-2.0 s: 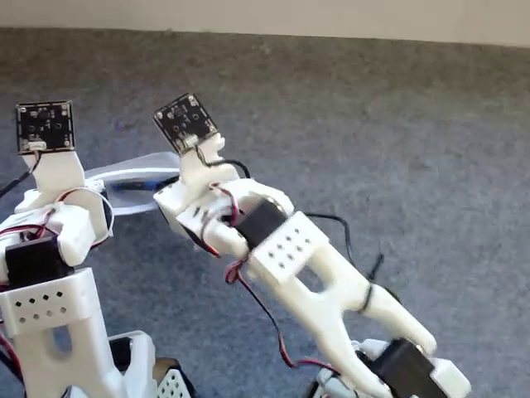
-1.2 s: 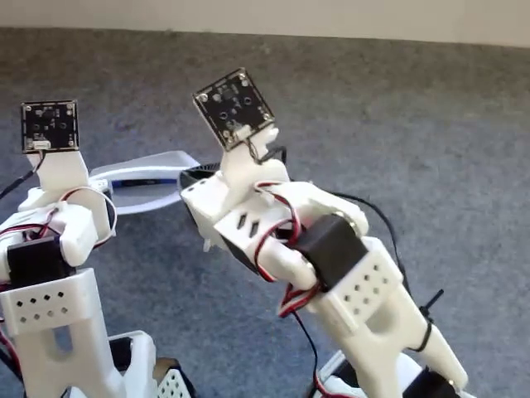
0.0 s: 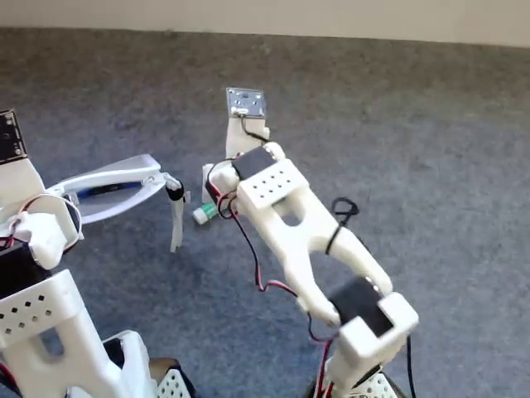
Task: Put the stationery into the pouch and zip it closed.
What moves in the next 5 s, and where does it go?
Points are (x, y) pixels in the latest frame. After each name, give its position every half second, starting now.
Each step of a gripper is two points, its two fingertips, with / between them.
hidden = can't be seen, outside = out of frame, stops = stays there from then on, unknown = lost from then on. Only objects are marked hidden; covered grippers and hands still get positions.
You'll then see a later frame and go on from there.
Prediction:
clear zipper pouch: (108, 189) (108, 189) (108, 189) (108, 189) (108, 189) (110, 189) (123, 187) (142, 186) (149, 186) stops
green and white glue stick: (222, 201) (222, 201) (233, 214) (233, 216) (229, 201) (226, 201) (227, 204) (220, 203) (190, 202) (175, 188) (172, 173)
blue pen: (108, 189) (108, 189) (108, 189) (108, 189) (108, 189) (110, 188) (123, 187) (141, 186) (146, 186) stops
left gripper: (46, 203)/(55, 201) (46, 203)/(55, 201) (46, 203)/(55, 201) (46, 203)/(55, 201) (46, 203)/(55, 201) (50, 202)/(58, 199) (62, 197)/(70, 195) (80, 191)/(88, 190) (87, 189)/(95, 189) stops
right gripper: (217, 192)/(245, 187) (216, 196)/(250, 191) (223, 206)/(252, 202) (225, 208)/(245, 206) (221, 193)/(239, 192) (216, 189)/(236, 188) (216, 188)/(237, 187) (208, 189)/(232, 184) (178, 193)/(206, 181) (161, 180)/(194, 167) (160, 165)/(190, 156)

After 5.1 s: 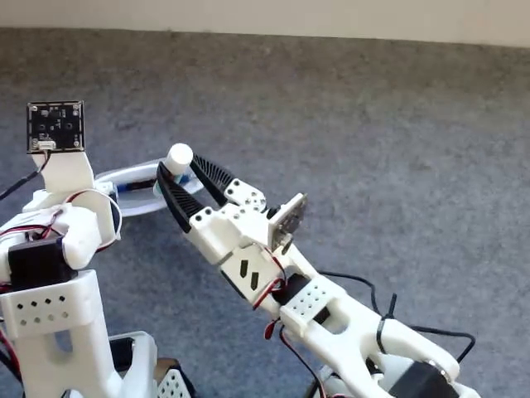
clear zipper pouch: (149, 186) (150, 186) (150, 186) (151, 187) (151, 187) (151, 187) (151, 187) (151, 187) (151, 187) (152, 190) (161, 191)
green and white glue stick: (171, 171) (157, 189) (148, 189) (138, 188) (138, 188) (138, 188) (138, 188) (138, 187) (138, 187) (139, 190) hidden
left gripper: (89, 189)/(97, 189) (89, 189)/(97, 189) (89, 189)/(97, 189) (89, 189)/(97, 189) (89, 189)/(97, 189) (90, 189)/(98, 189) (90, 189)/(99, 189) (90, 189)/(99, 189) (90, 189)/(99, 189) (91, 189)/(99, 189) (112, 183)/(120, 184)
right gripper: (160, 163)/(190, 154) (157, 176)/(186, 149) (176, 195)/(204, 167) (194, 214)/(222, 186) (215, 209)/(245, 190) (212, 202)/(241, 183) (209, 195)/(238, 177) (207, 192)/(227, 176) (206, 193)/(219, 180) (210, 220)/(224, 212) (207, 264)/(224, 253)

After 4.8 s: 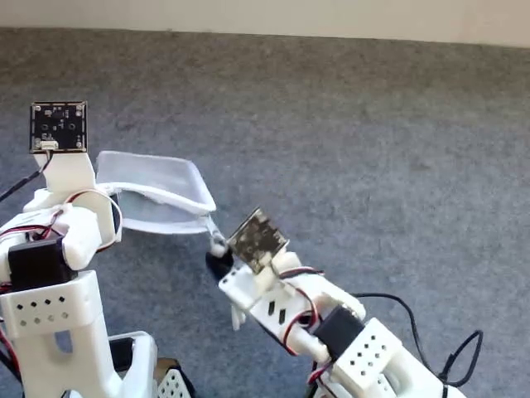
clear zipper pouch: (152, 193) (176, 187) (216, 186) (256, 211) (283, 216) (297, 213) (307, 209) (314, 202) (316, 193) (313, 190) (308, 192)
green and white glue stick: hidden hidden hidden (262, 217) (273, 209) hidden hidden hidden hidden hidden hidden
blue pen: hidden hidden (210, 210) hidden (261, 211) hidden hidden hidden hidden hidden hidden
left gripper: (90, 189)/(99, 189) (145, 175)/(153, 177) (213, 180)/(221, 184) (256, 204)/(262, 210) (242, 222)/(247, 229) (253, 230)/(257, 237) (272, 236)/(277, 243) (284, 235)/(289, 241) (286, 229)/(291, 235) (277, 227)/(282, 233) (263, 229)/(269, 235)
right gripper: (207, 254)/(222, 245) (208, 280)/(228, 264) (208, 296)/(232, 276) (213, 296)/(237, 274) (245, 266)/(272, 248) (263, 255)/(292, 241) (277, 250)/(306, 239) (296, 237)/(325, 227) (313, 212)/(341, 205) (320, 192)/(347, 190) (325, 188)/(352, 186)

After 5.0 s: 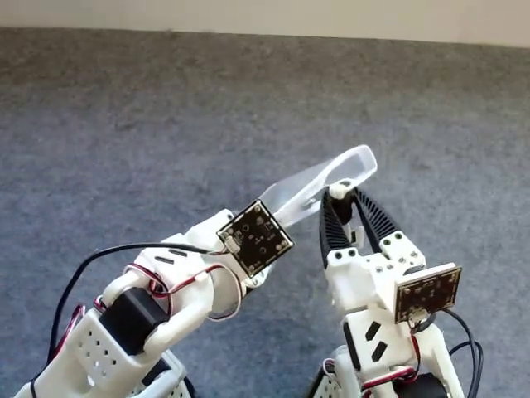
clear zipper pouch: (308, 192) (300, 191) (290, 191) (284, 197) (282, 200) (275, 197) (267, 193) (249, 183) (207, 156) (215, 172) (262, 207)
green and white glue stick: hidden hidden hidden hidden hidden hidden hidden hidden hidden (214, 190) (244, 210)
left gripper: (263, 229)/(269, 235) (252, 222)/(258, 228) (238, 218)/(244, 224) (231, 223)/(237, 229) (228, 223)/(233, 229) (219, 225)/(225, 230) (209, 227)/(216, 232) (200, 221)/(208, 226) (177, 203)/(185, 207) (166, 200)/(207, 209) (171, 196)/(228, 210)
right gripper: (325, 188)/(352, 186) (325, 180)/(351, 177) (331, 170)/(355, 168) (342, 165)/(367, 164) (353, 164)/(378, 164) (367, 162)/(393, 163) (382, 161)/(409, 161) (370, 170)/(428, 172) (359, 173)/(426, 176) stops

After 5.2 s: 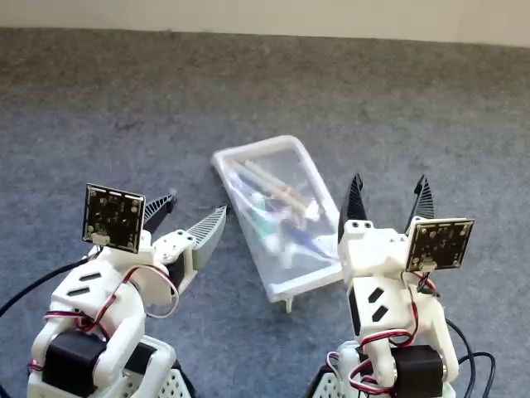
left gripper: (175, 192)/(227, 206) (170, 193)/(204, 202) (147, 201)/(153, 203) (123, 216)/(129, 218) (132, 251)/(139, 252) (137, 268)/(143, 269) stops
right gripper: (357, 173)/(424, 175) (358, 172)/(403, 173) (360, 176)/(369, 176) (351, 210)/(360, 208) (351, 252)/(359, 249) (343, 267)/(351, 266) (341, 262)/(349, 260) stops

